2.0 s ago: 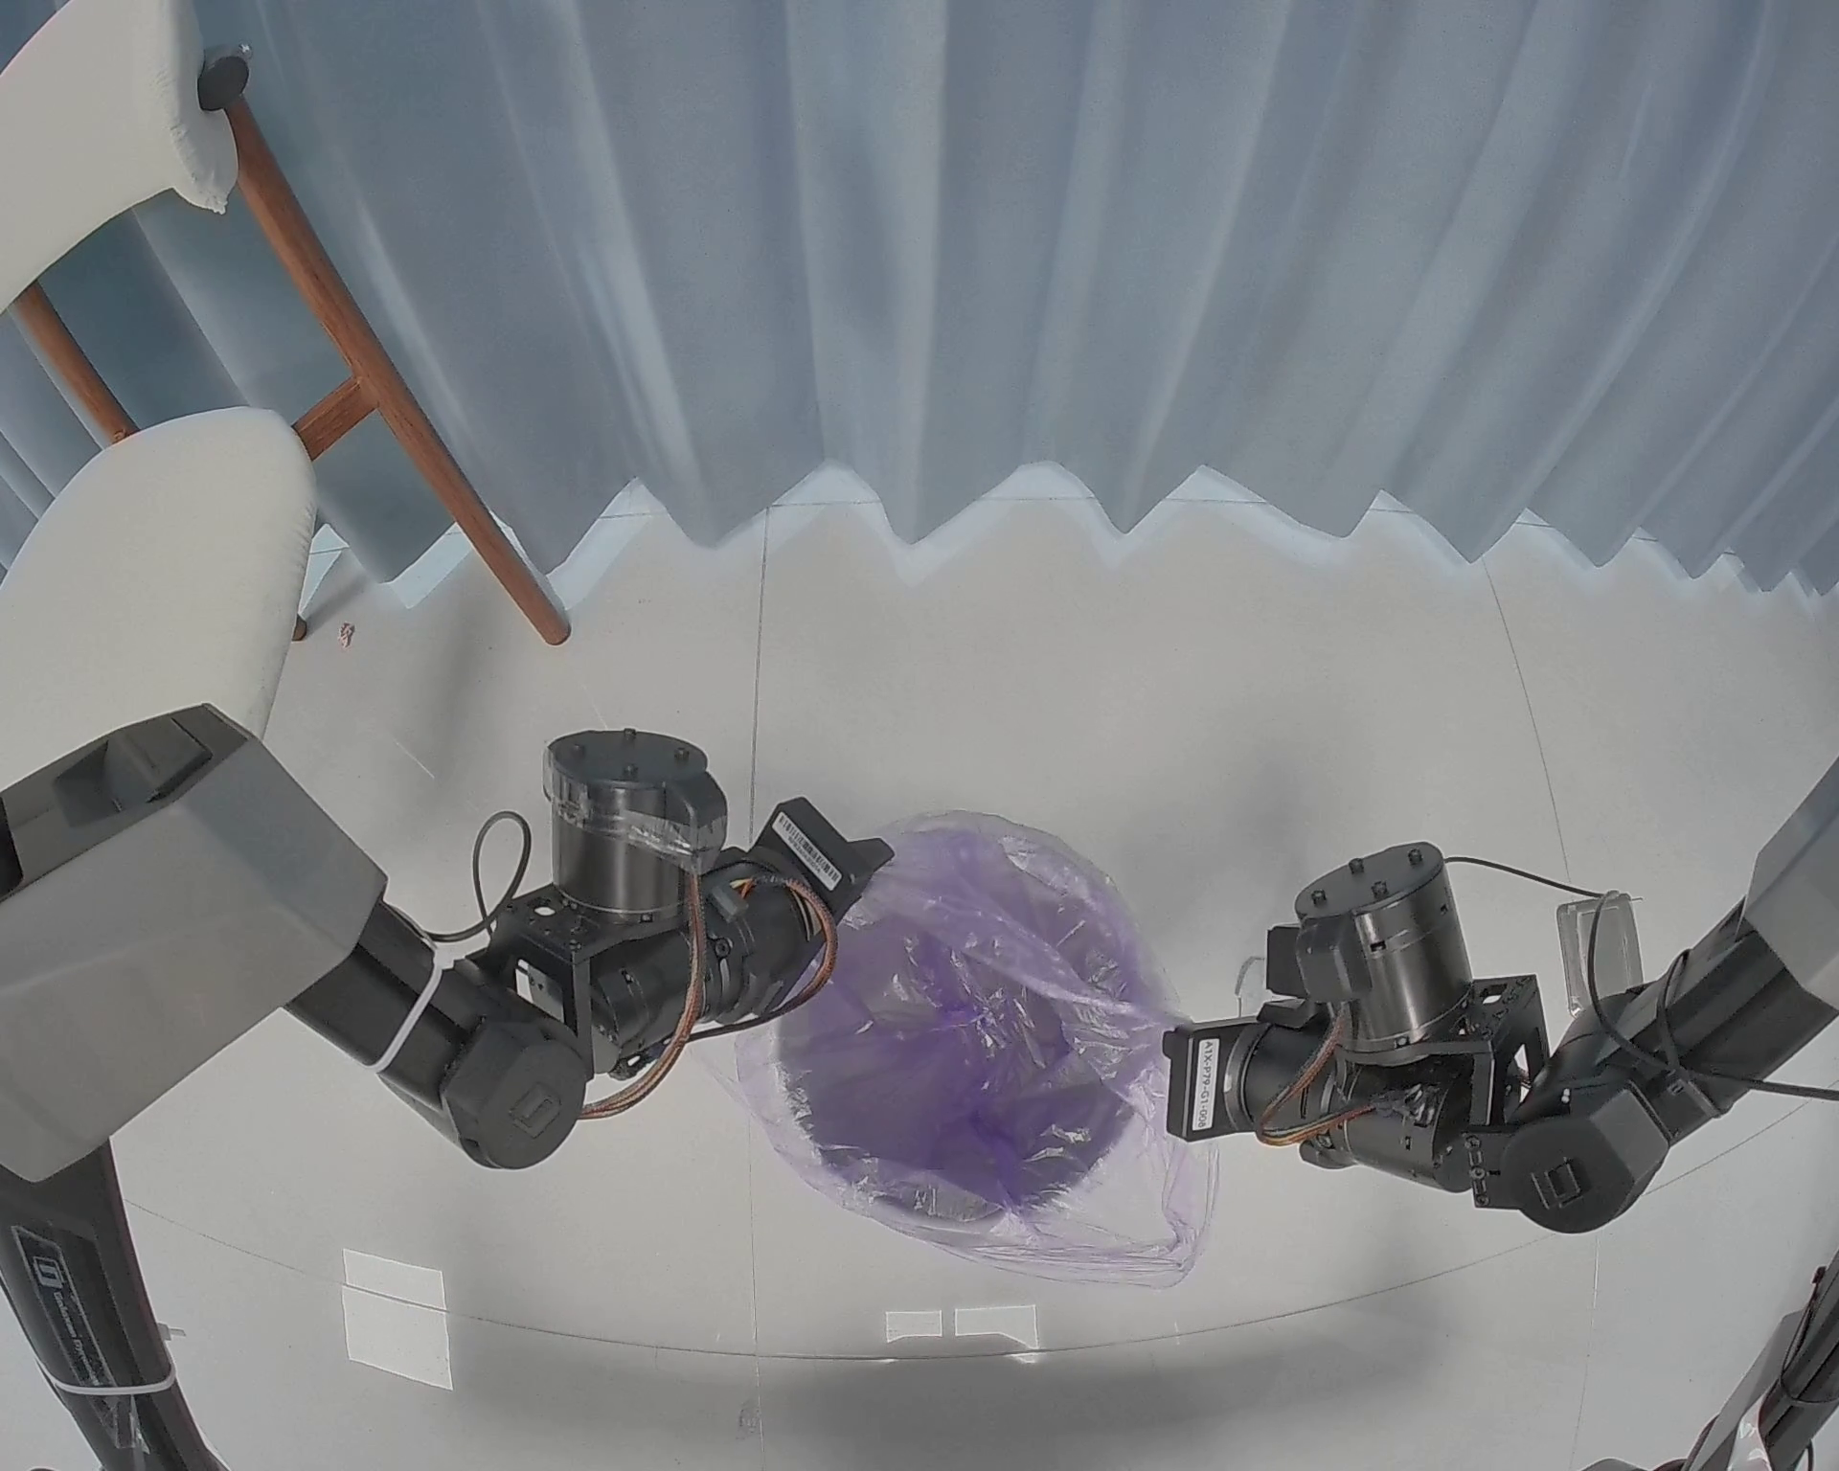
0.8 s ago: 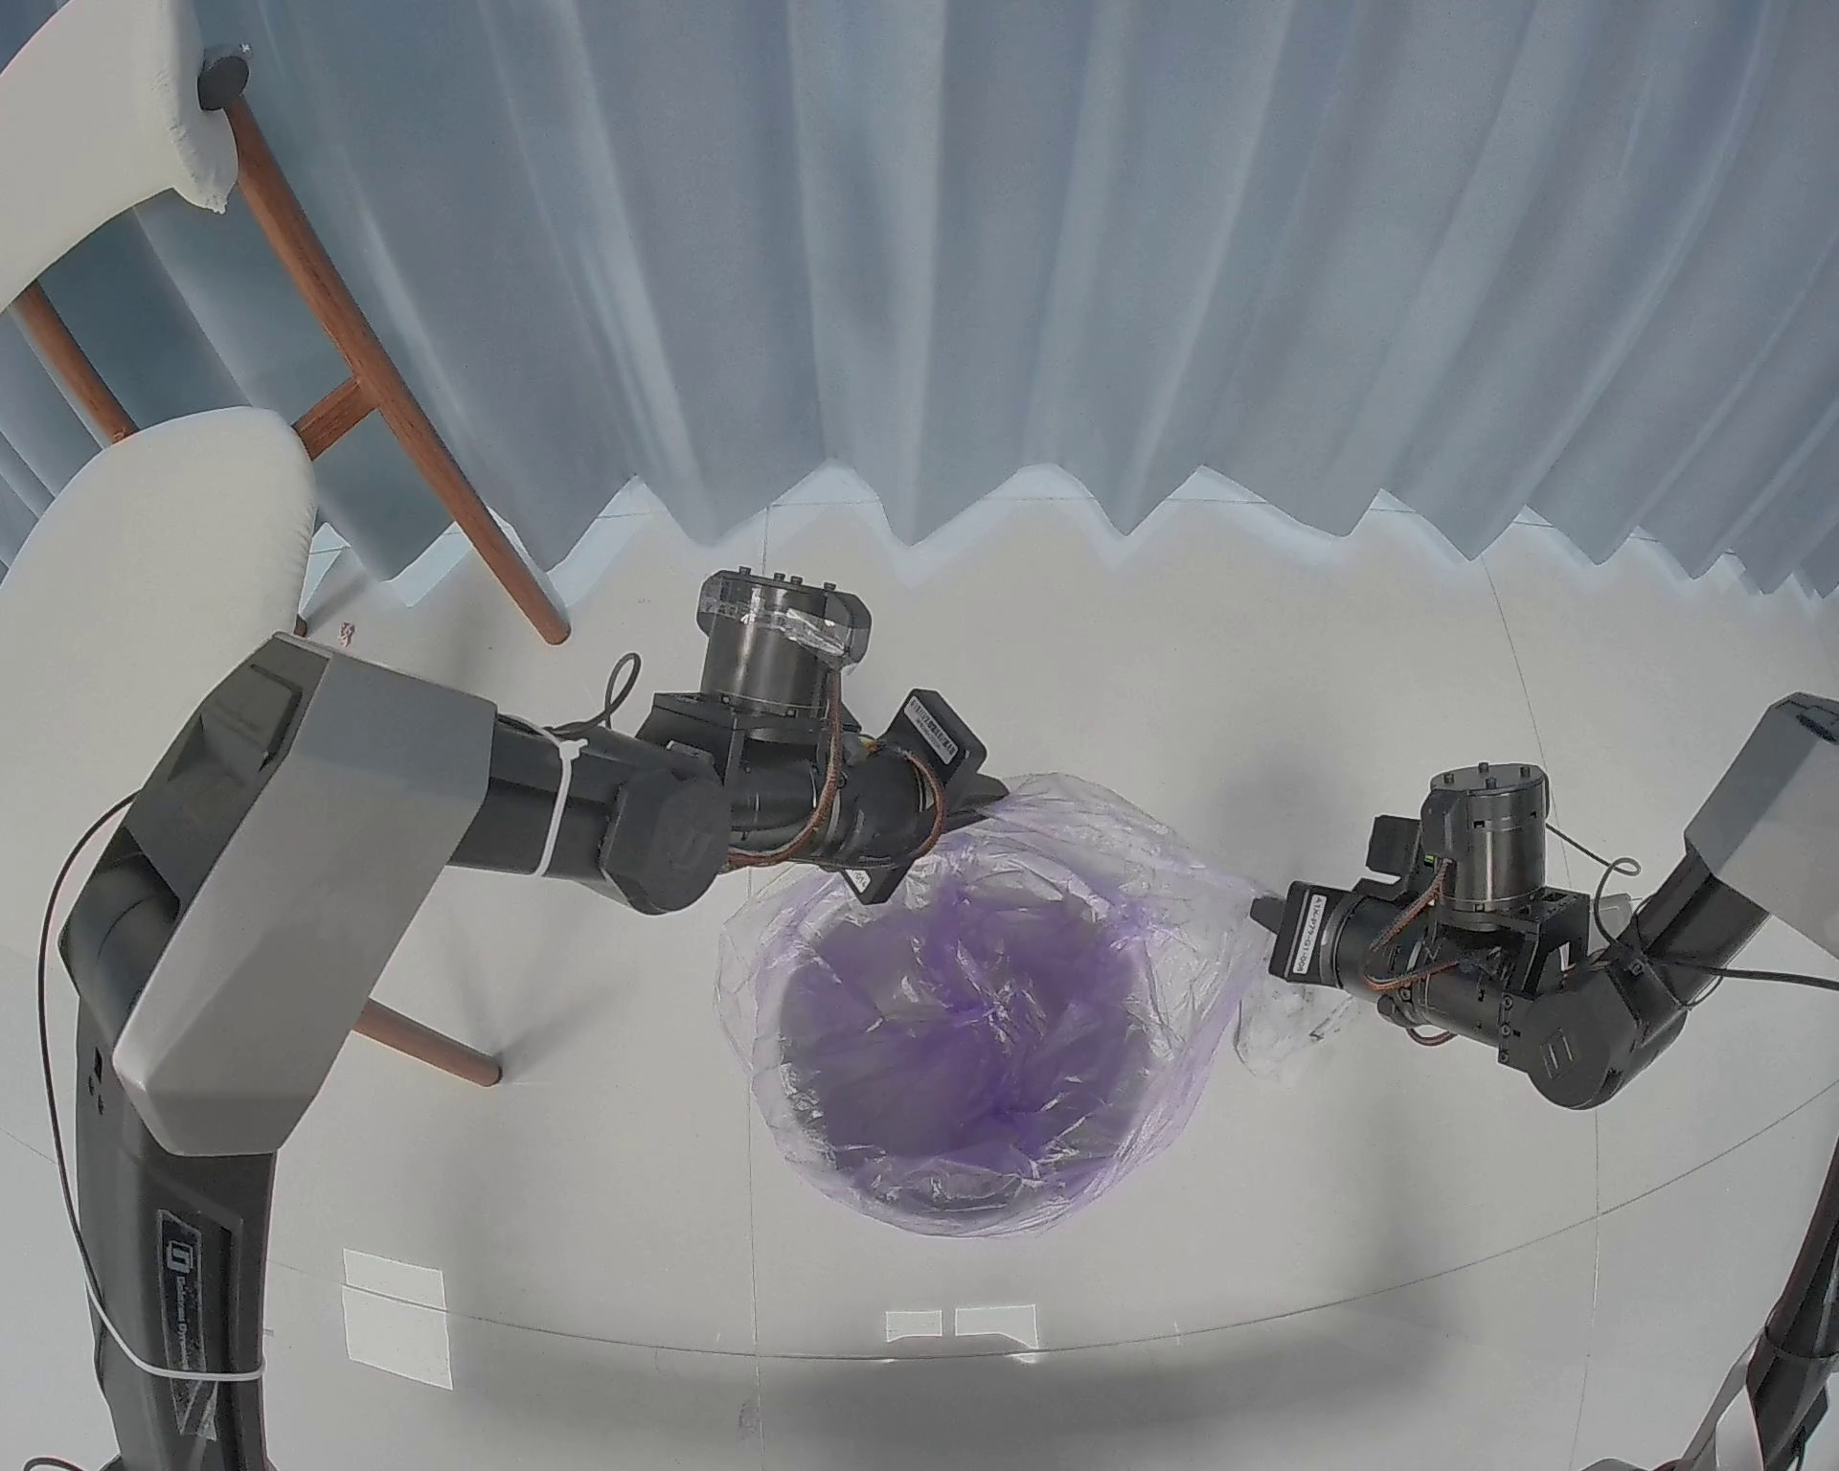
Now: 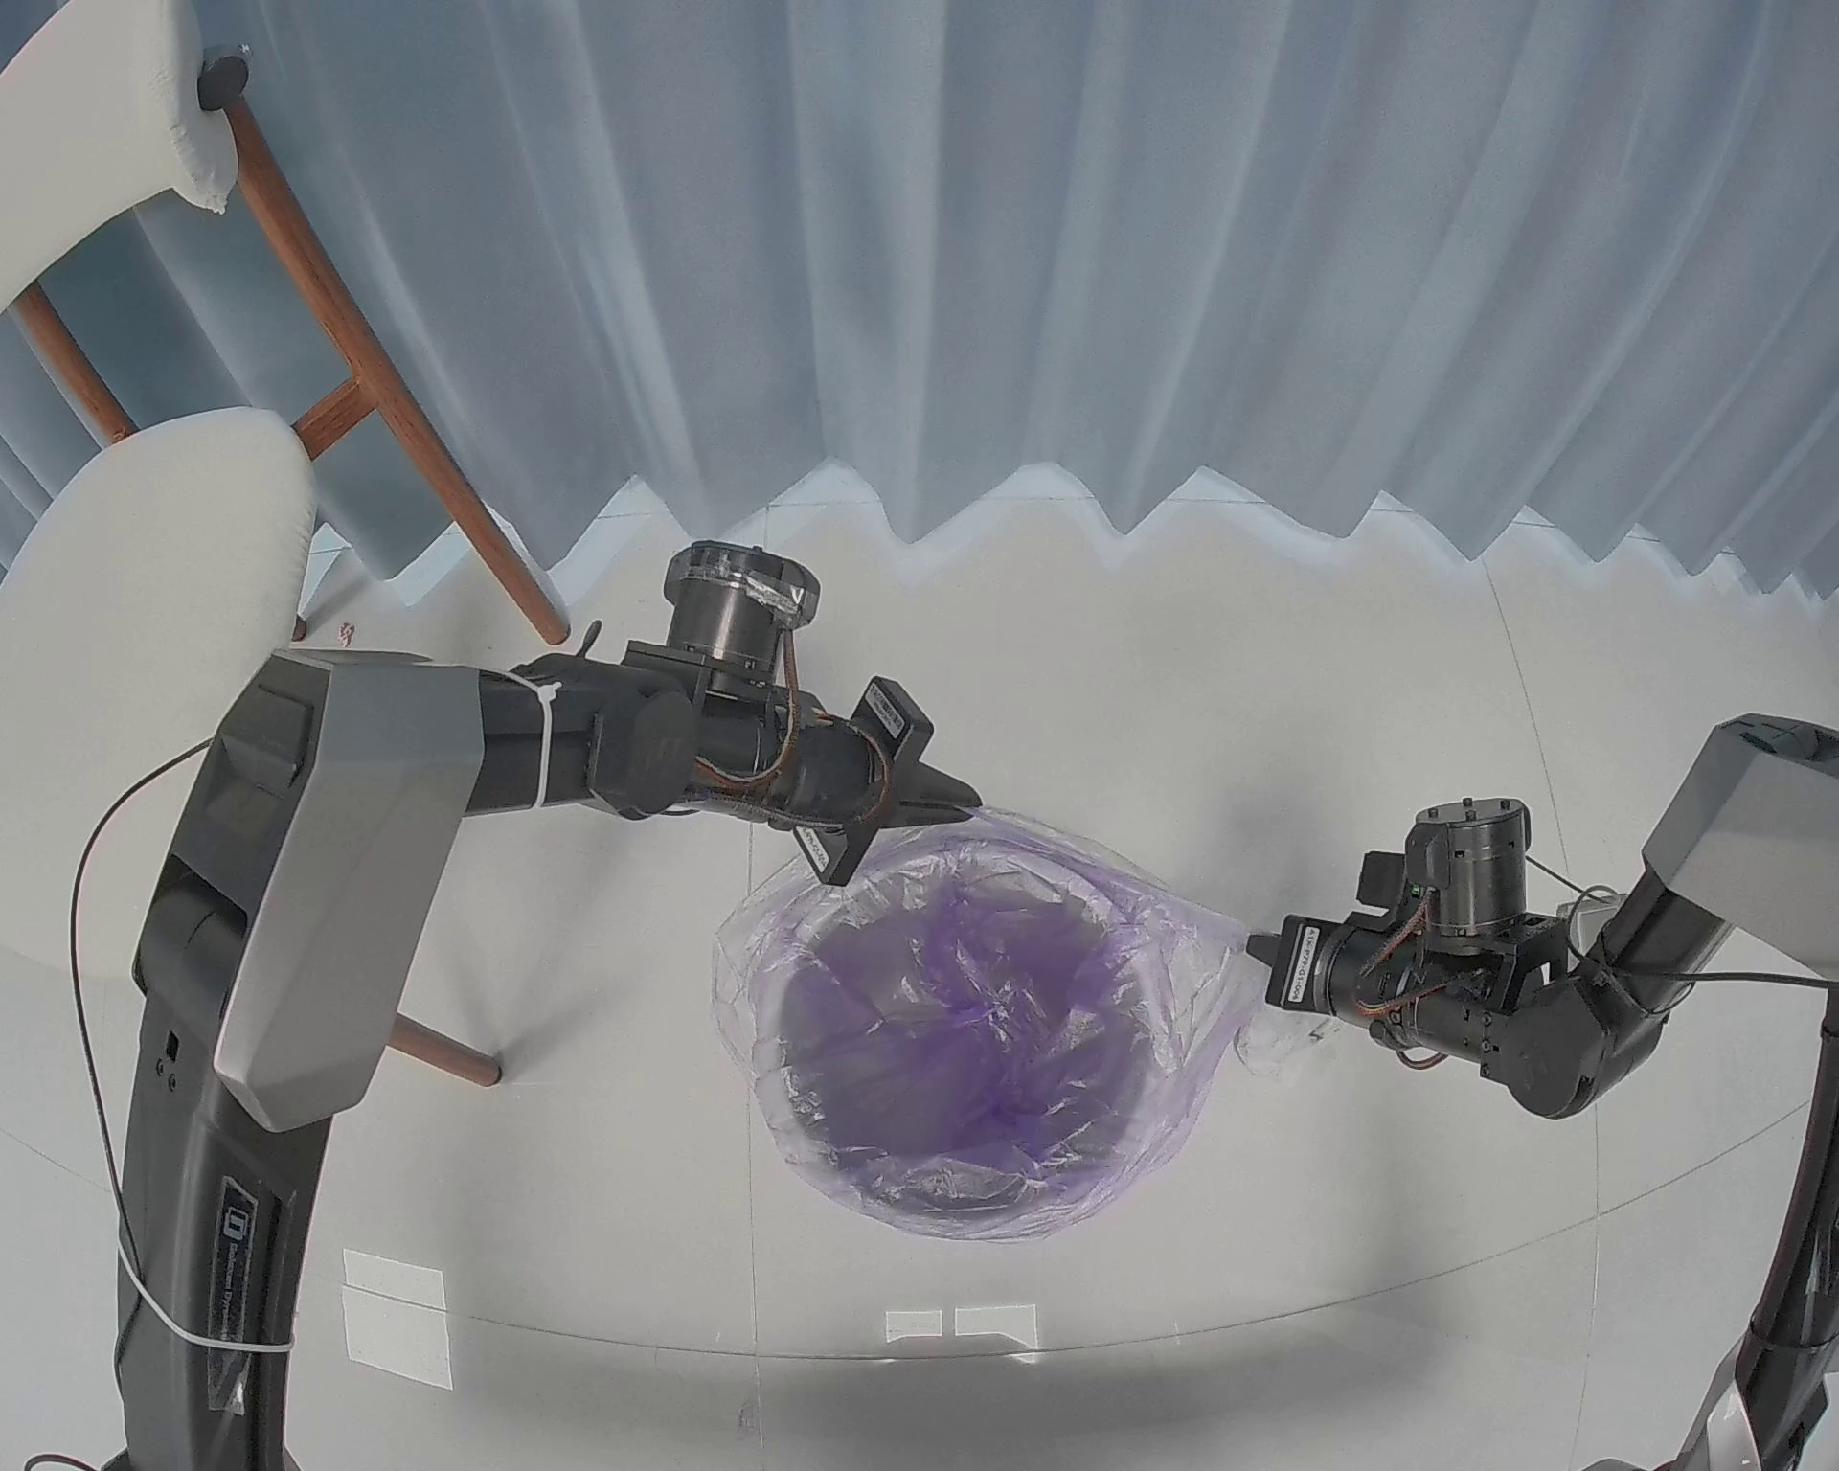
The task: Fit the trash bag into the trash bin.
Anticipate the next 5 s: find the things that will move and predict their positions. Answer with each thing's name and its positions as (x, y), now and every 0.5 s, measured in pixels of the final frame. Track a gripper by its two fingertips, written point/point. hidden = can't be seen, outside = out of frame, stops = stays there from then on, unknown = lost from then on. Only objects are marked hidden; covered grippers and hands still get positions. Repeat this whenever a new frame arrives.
purple trash bag: (974, 1023) (974, 1066) (974, 1115) (976, 1118) (975, 1119) (971, 1115) (968, 1115) (960, 1149) (960, 1175) (957, 1172) (954, 1100)
round white trash bin: (963, 1037) (977, 1054) (986, 1109) (984, 1116) (982, 1120) (980, 1118) (977, 1118) (968, 1158) (968, 1184) (968, 1184) (965, 1106)
robot's left gripper: (965, 802)/(969, 795) (919, 913)/(923, 907) (863, 1015)/(867, 1009) (791, 1124)/(798, 1114) (702, 1170)/(794, 1071) (592, 1158)/(703, 1069) (442, 1158)/(580, 1080) (306, 1066)/(457, 964) (361, 929)/(501, 783) (479, 953)/(575, 789) (469, 1009)/(502, 833)
robot's right gripper: (1264, 949)/(1270, 950) (1231, 944)/(1238, 945) (1200, 944)/(1294, 986) (1214, 969)/(1309, 1008) (1194, 980)/(1291, 1014) (1192, 989)/(1291, 1018) (1167, 1011)/(1268, 1030) (1153, 1035)/(1254, 1046) (1153, 1055)/(1252, 1066) (1189, 1083)/(1285, 1098) (1225, 1069)/(1315, 1092)

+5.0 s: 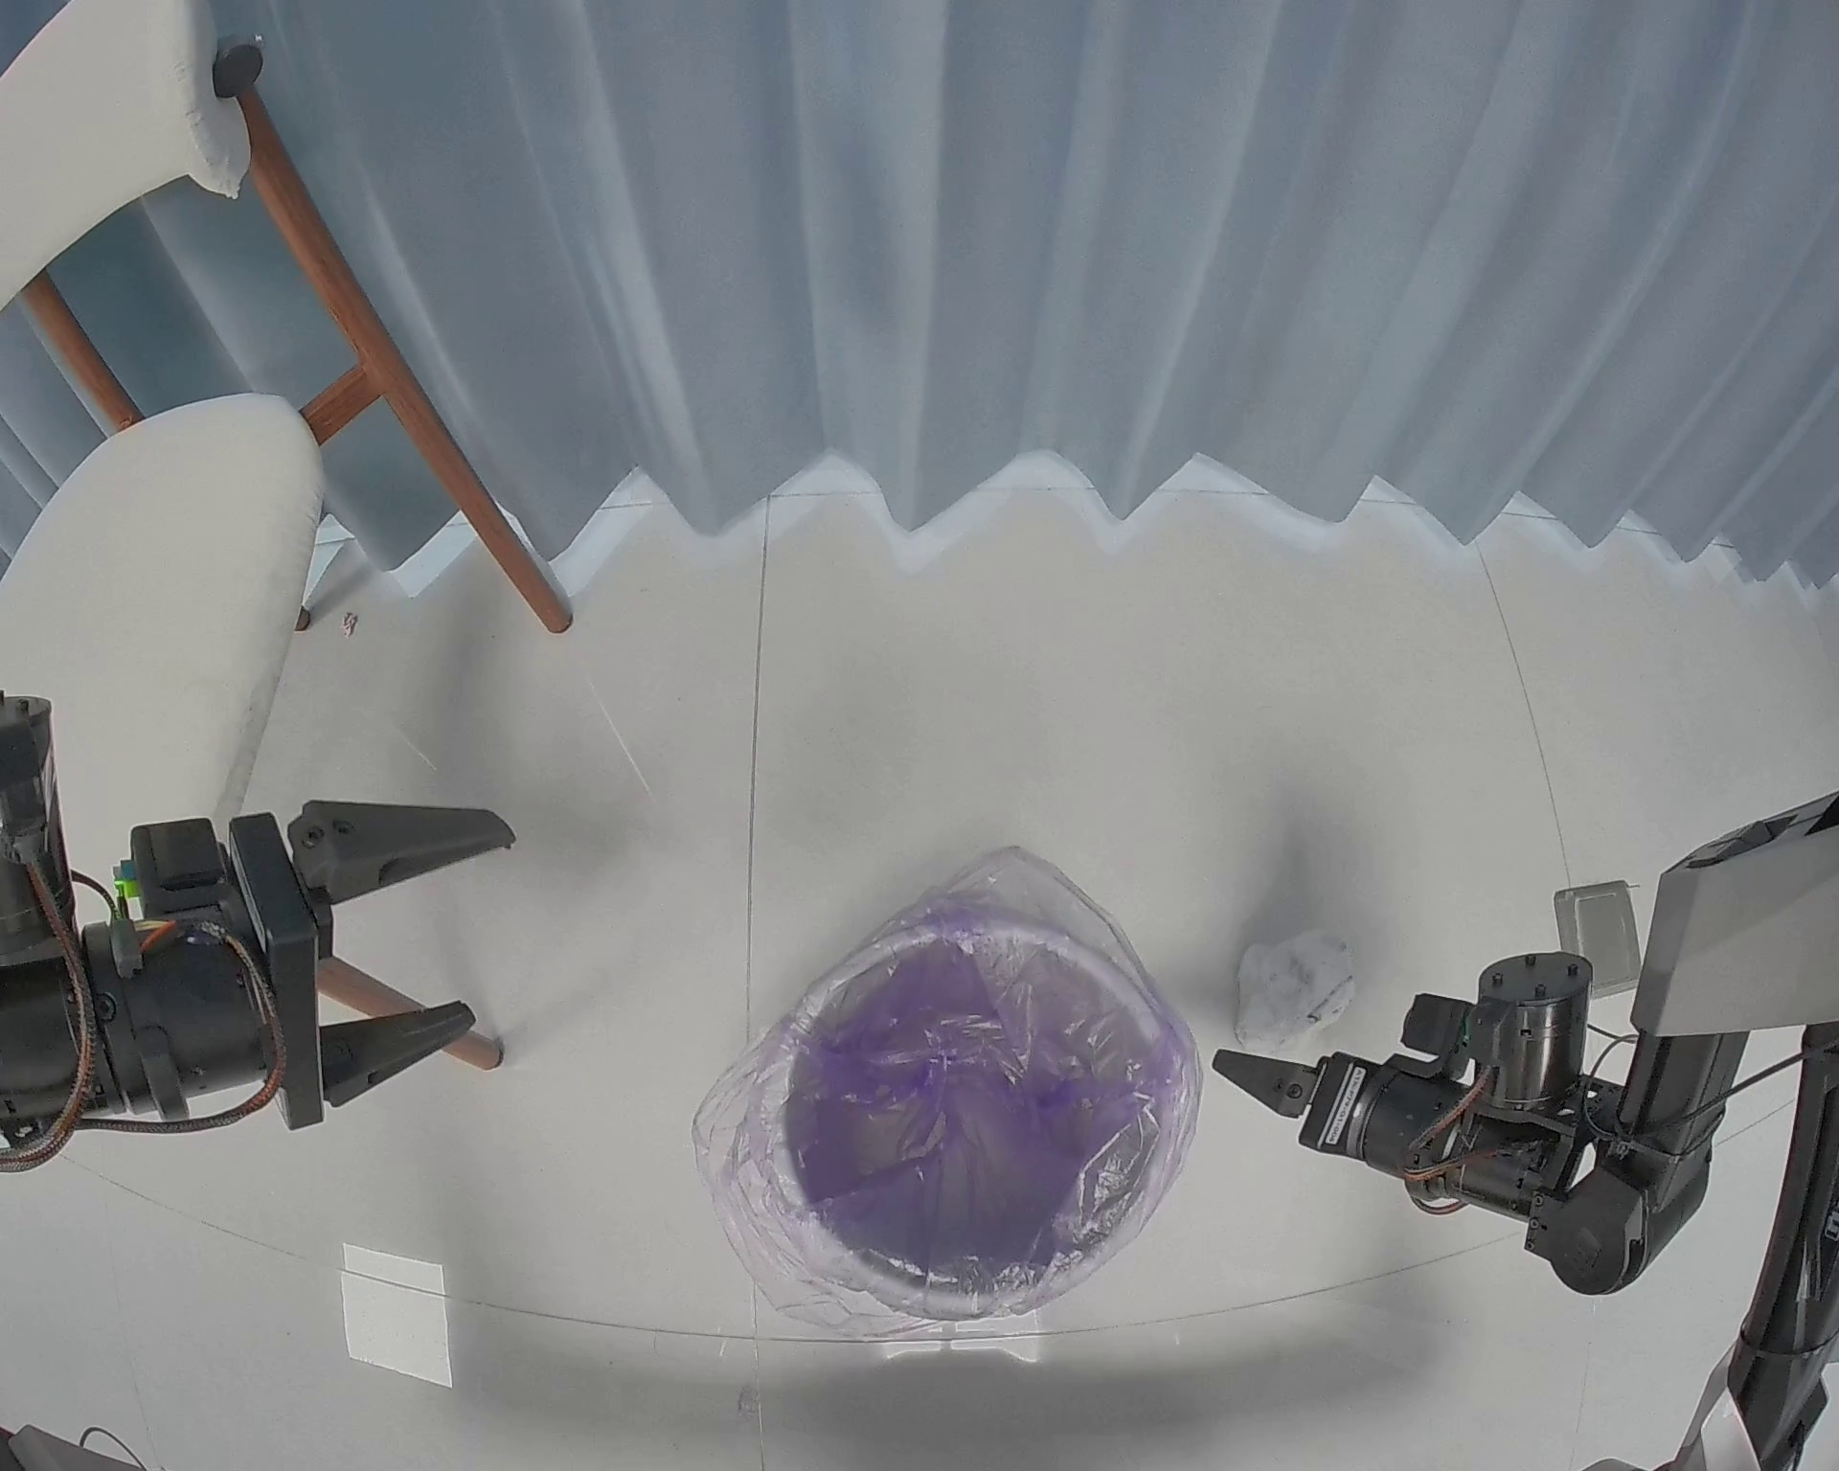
robot's left gripper: (469, 1009)/(502, 833) (425, 947)/(443, 763) (419, 943)/(437, 760) (405, 935)/(423, 753) (393, 915)/(408, 732) (392, 884)/(406, 699) (398, 881)/(414, 697) (396, 881)/(412, 696) (381, 872)/(396, 688) (354, 856)/(367, 674) (322, 846)/(342, 681)
robot's right gripper: (1225, 1069)/(1315, 1092) (1140, 1027)/(1233, 1041) (1198, 1003)/(1285, 1026) (1198, 1030)/(1286, 1049) (1207, 1031)/(1291, 1053) (1231, 1069)/(1315, 1090) (1191, 1077)/(1277, 1093) (1182, 1074)/(1268, 1091) (1143, 1074)/(1232, 1091) (1174, 1040)/(1266, 1067) (1306, 1000)/(1398, 1045)

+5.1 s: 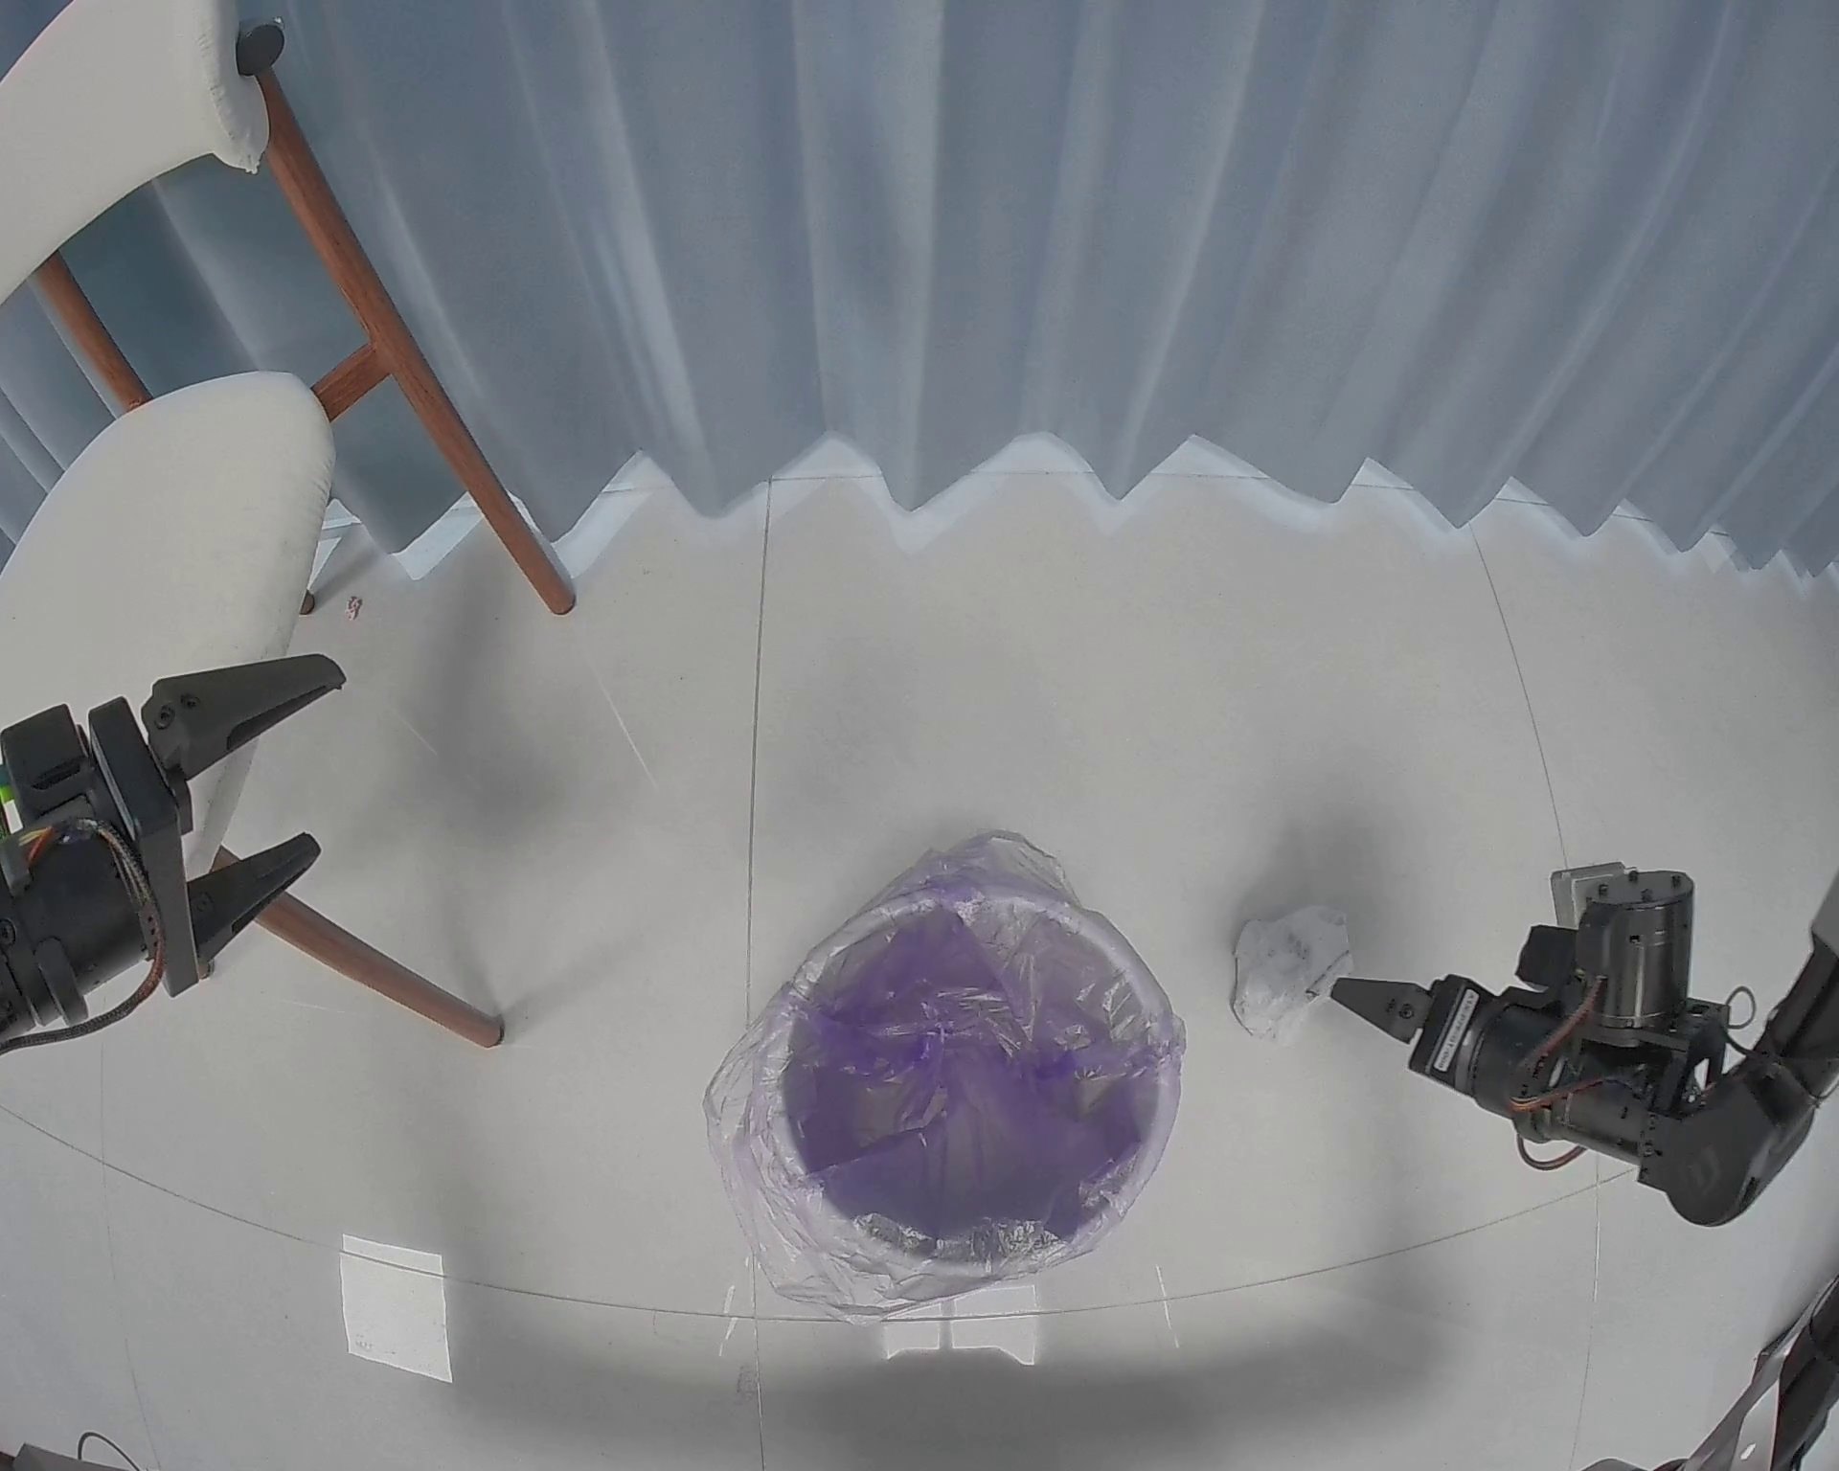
purple trash bag: (951, 1077) (951, 1077) (951, 1077) (954, 1055) (960, 999) (969, 946) (985, 904) (996, 874) (1005, 853) (989, 916) (959, 1018)
round white trash bin: (968, 1075) (968, 1075) (968, 1075) (973, 1052) (985, 996) (998, 941) (1018, 893) (1029, 858) (1038, 830) (1027, 896) (1003, 1007)
robot's left gripper: (312, 839)/(330, 674) (279, 870)/(296, 727) (276, 903)/(310, 792) (303, 946)/(344, 847) (418, 1004)/(483, 918) (525, 1088)/(602, 1010) (642, 1005)/(714, 920) (736, 984)/(771, 946) (720, 966)/(723, 962) (666, 982)/(727, 903) (575, 943)/(617, 836)
robot's right gripper: (1342, 997)/(1431, 1043) (1354, 1036)/(1448, 1071) (1179, 1129)/(1298, 1142) (1068, 1064)/(1182, 1083) (1116, 1070)/(1131, 1078) (1159, 1032)/(1173, 1042) (1176, 999)/(1188, 1014) (1192, 988)/(1202, 1004) (1199, 965)/(1207, 984) (1206, 998)/(1216, 1014) (1179, 1127)/(1189, 1135)

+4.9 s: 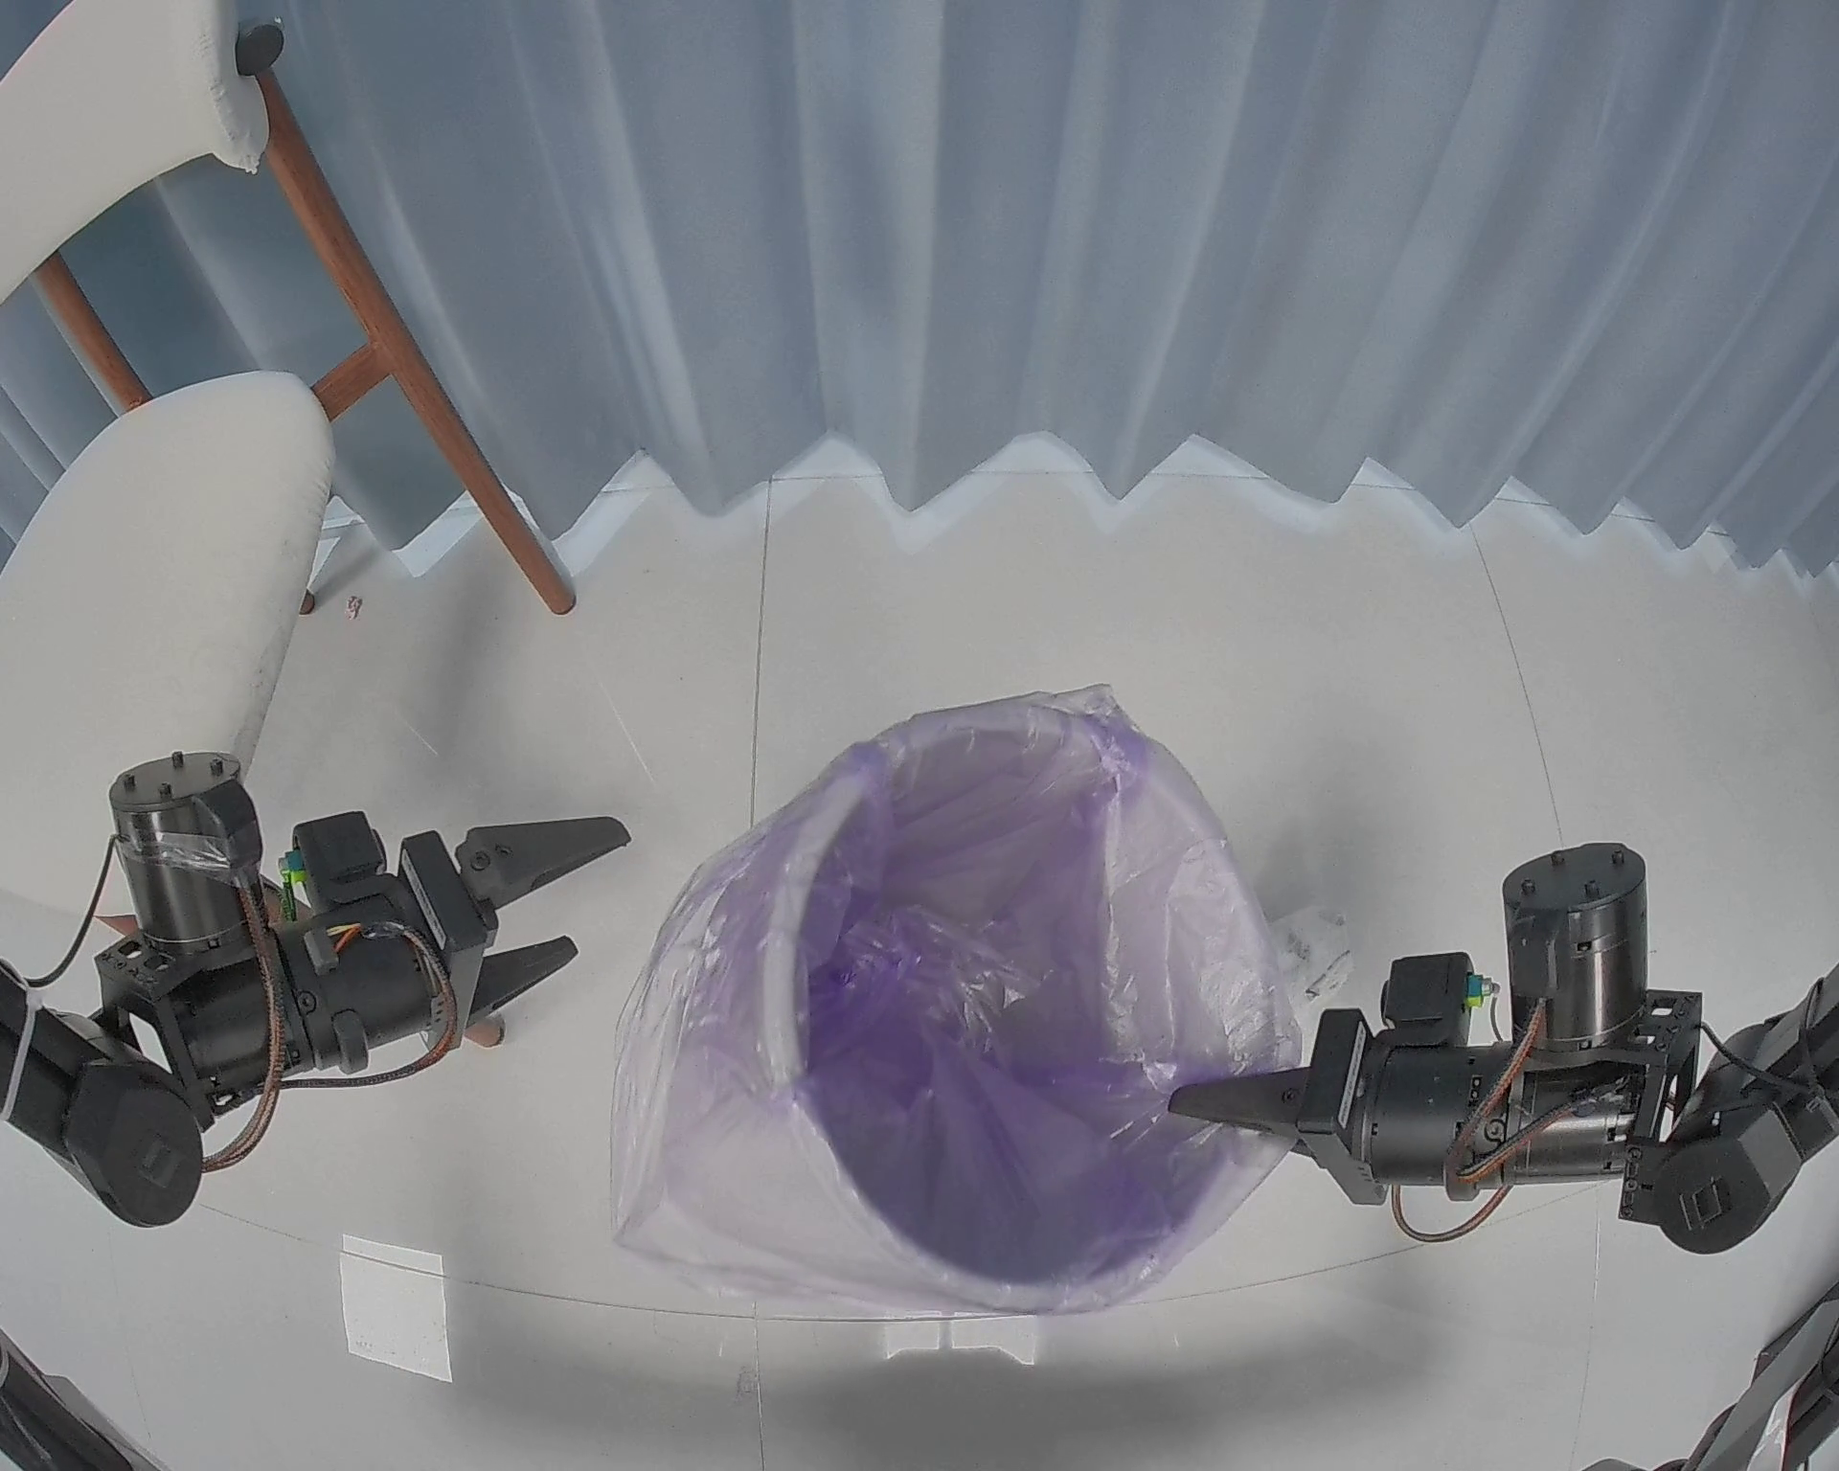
purple trash bag: (963, 1011) (947, 1045) (932, 1079) (928, 1098) (968, 1056) (1009, 1014) (1007, 1017) (995, 1031) (983, 1046) (973, 1044) (942, 1032)
round white trash bin: (1006, 1000) (992, 1035) (979, 1070) (974, 1089) (1001, 1047) (1029, 1005) (1018, 1013) (997, 1034) (977, 1054) (961, 1042) (921, 1026)
robot's left gripper: (573, 943)/(619, 835) (624, 978)/(647, 882) (661, 1004)/(699, 944) (656, 955)/(659, 951) (618, 959)/(621, 954) (519, 930)/(573, 837) (617, 968)/(734, 931) (716, 1054)/(869, 1046) (772, 1057)/(841, 1052) (789, 1054)/(807, 1051) (683, 1059)/(700, 1055)
robot's right gripper: (1181, 1106)/(1192, 1116) (1169, 1158)/(1180, 1164) (1150, 1176)/(1162, 1182) (1160, 1191)/(1171, 1197) (1173, 1187)/(1182, 1193) (1203, 1107)/(1215, 1114) (1217, 1061)/(1234, 1066) (1203, 1050)/(1222, 1052) (1167, 1081)/(1187, 1082) (1118, 1080)/(1240, 1087) (1238, 1107)/(1360, 1132)

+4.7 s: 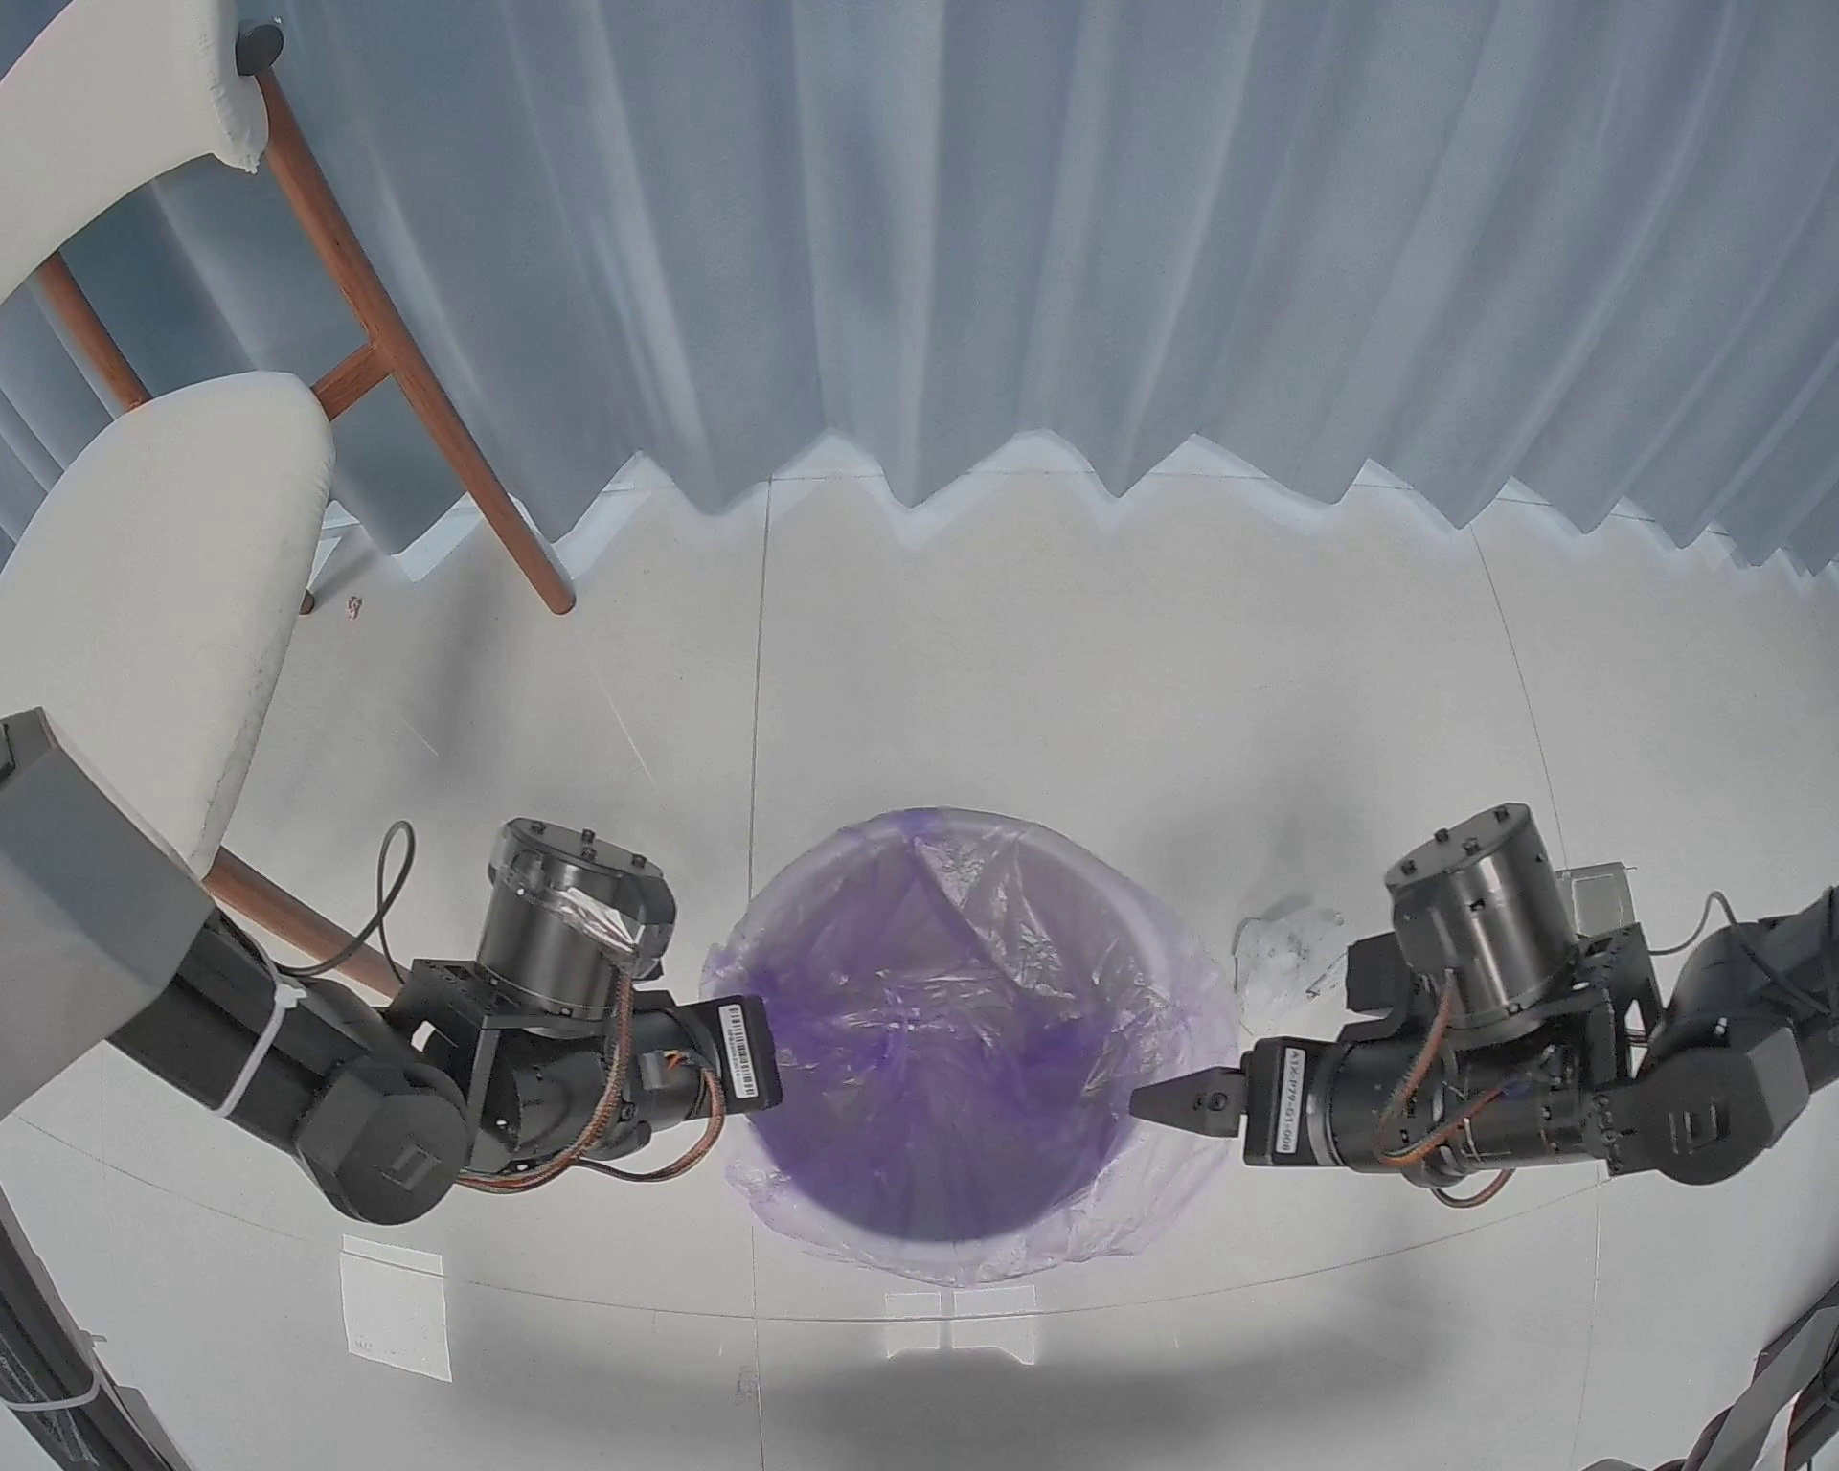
purple trash bag: (968, 1043) (924, 1024) (880, 1005) (845, 986) (832, 965) (832, 967) (834, 1073) (801, 1230) (731, 1299) stops
round white trash bin: (954, 1037) (899, 1018) (843, 1000) (807, 981) (802, 962) (804, 968) (801, 1081) (764, 1240) (713, 1307) stops
robot's left gripper: (751, 1045)/(770, 1042) (671, 1067)/(685, 1062) (614, 1041)/(627, 1035) (617, 1033)/(629, 1026) (604, 1014)/(615, 1005) (602, 1040)/(613, 1032) (600, 1085)/(611, 1087) (614, 1128)/(620, 1143) stops
robot's right gripper: (1145, 1106)/(1287, 1116) (1265, 1074)/(1375, 1114) (1213, 1121)/(1316, 1145) (1147, 1102)/(1221, 1119) (1178, 1110)/(1185, 1111) (1182, 1087)/(1222, 1101) (1290, 1112)/(1371, 1157) (1223, 1097)/(1310, 1109) (1179, 1214)/(1257, 1193) (1109, 1232)/(1186, 1207) (1057, 1264)/(1079, 1257)

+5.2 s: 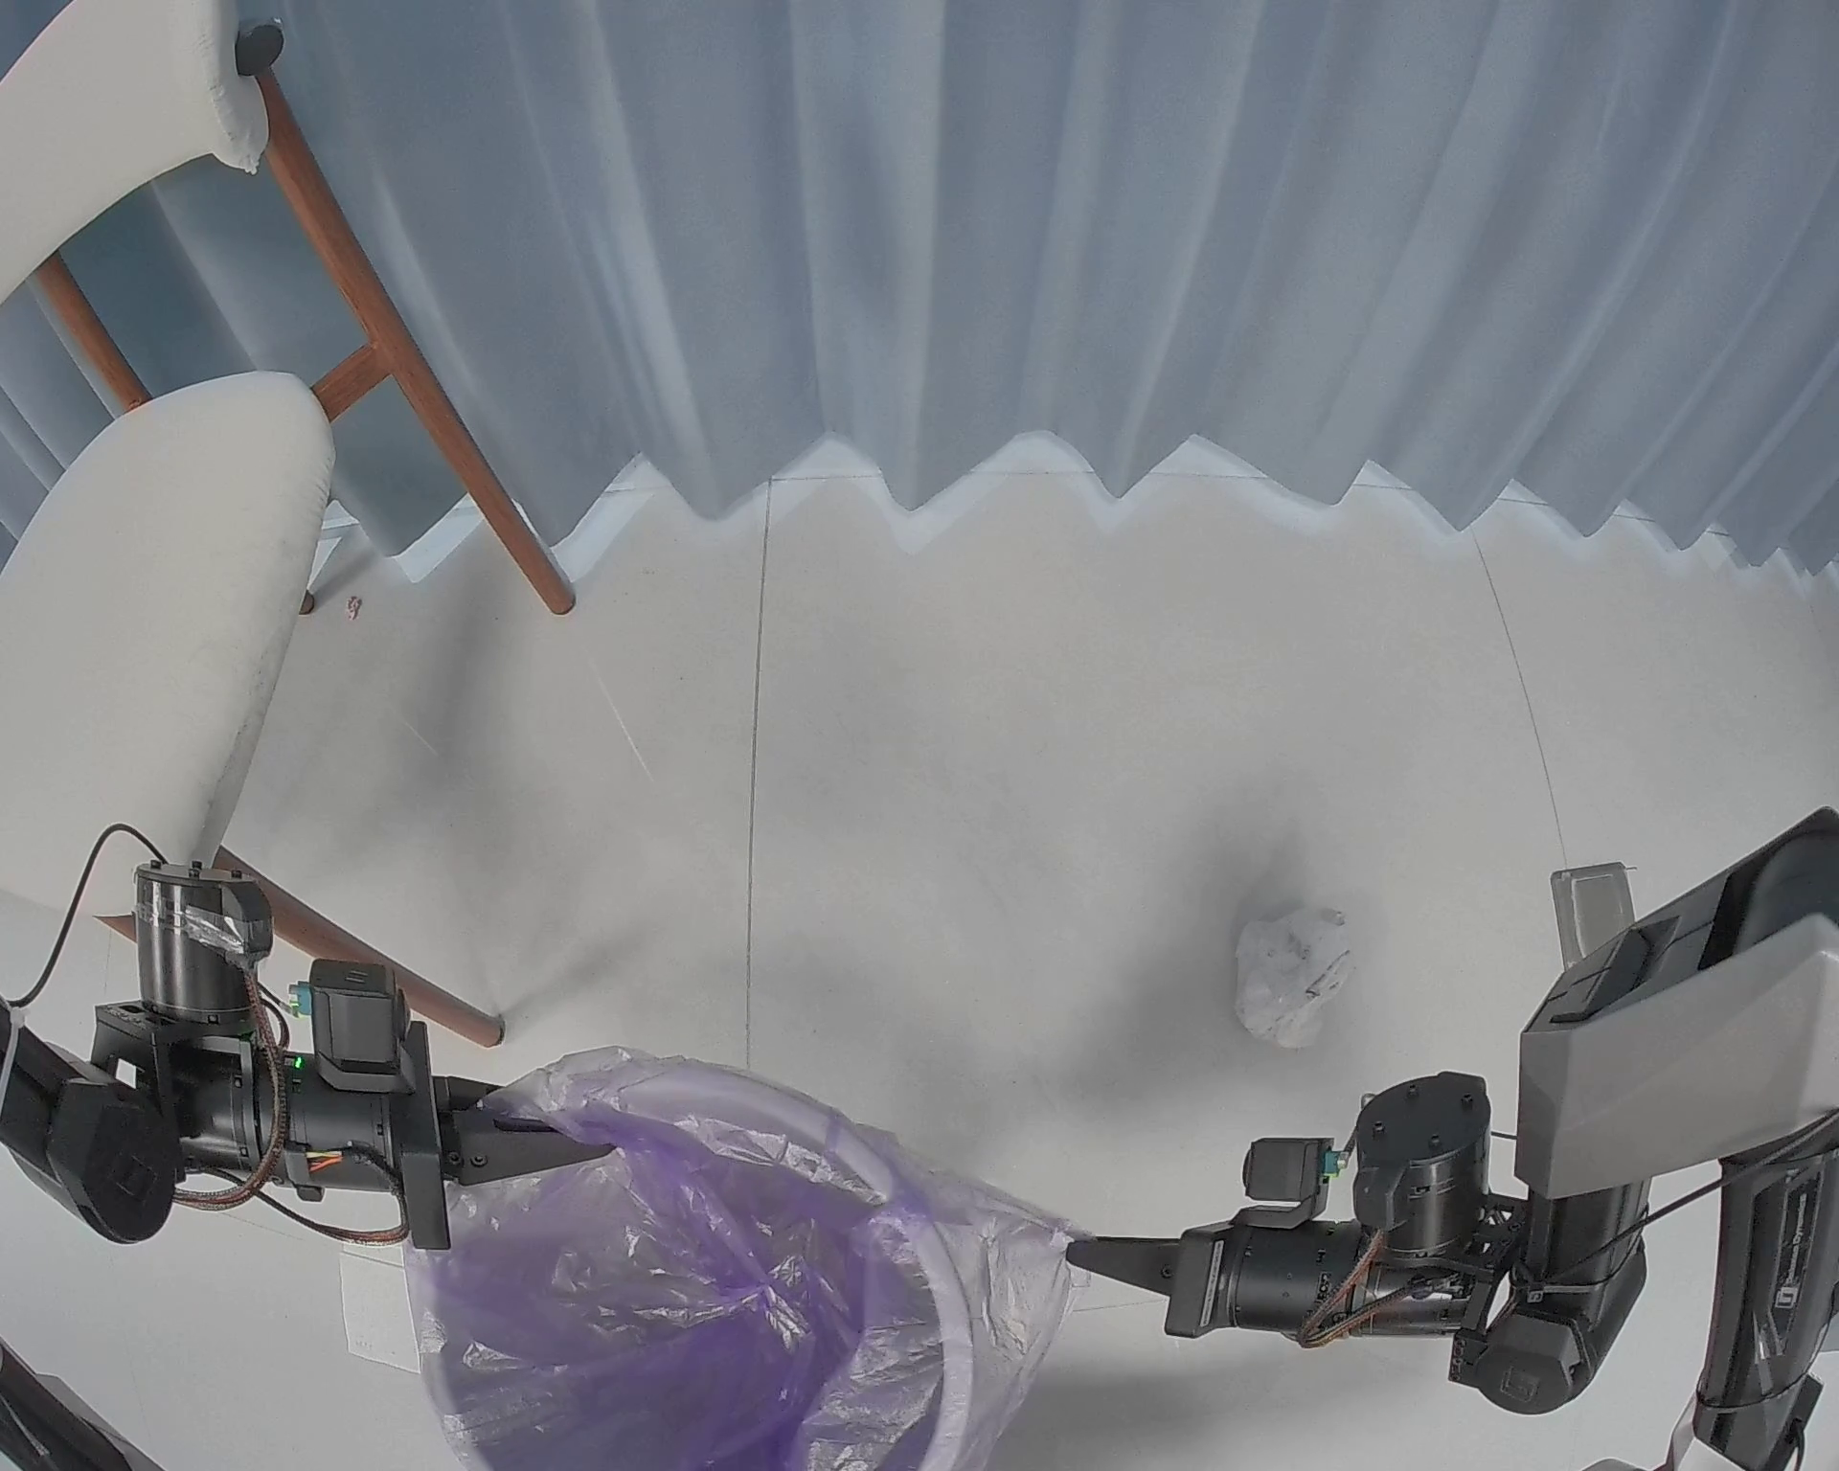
purple trash bag: (730, 1290) (736, 1287) (756, 1250) (833, 971) (893, 960) (952, 948) (1011, 937) stops
round white trash bin: (718, 1296) (727, 1287) (741, 1247) (830, 954) (894, 946) (957, 938) (1020, 931) stops
robot's left gripper: (605, 1120)/(611, 1135) (609, 1113)/(615, 1128) (599, 1071)/(606, 1079) (631, 849)/(646, 846) (784, 801)/(799, 797) (835, 872)/(850, 870) (780, 902)/(898, 885) (646, 829)/(771, 801) (442, 819)/(546, 788) (247, 816)/(311, 780) (90, 806)/(147, 743)
robot's right gripper: (1081, 1256)/(1086, 1256) (1083, 1244)/(1095, 1243) (1170, 1162)/(1243, 1193) (1342, 1038)/(1393, 1127) (1473, 910)/(1516, 1024) (1537, 886)/(1570, 1002) (1545, 935)/(1584, 1036) (1554, 965)/(1605, 1052) (1539, 988)/(1606, 1074) (1345, 1076)/(1467, 1120) (1171, 967)/(1296, 1067)

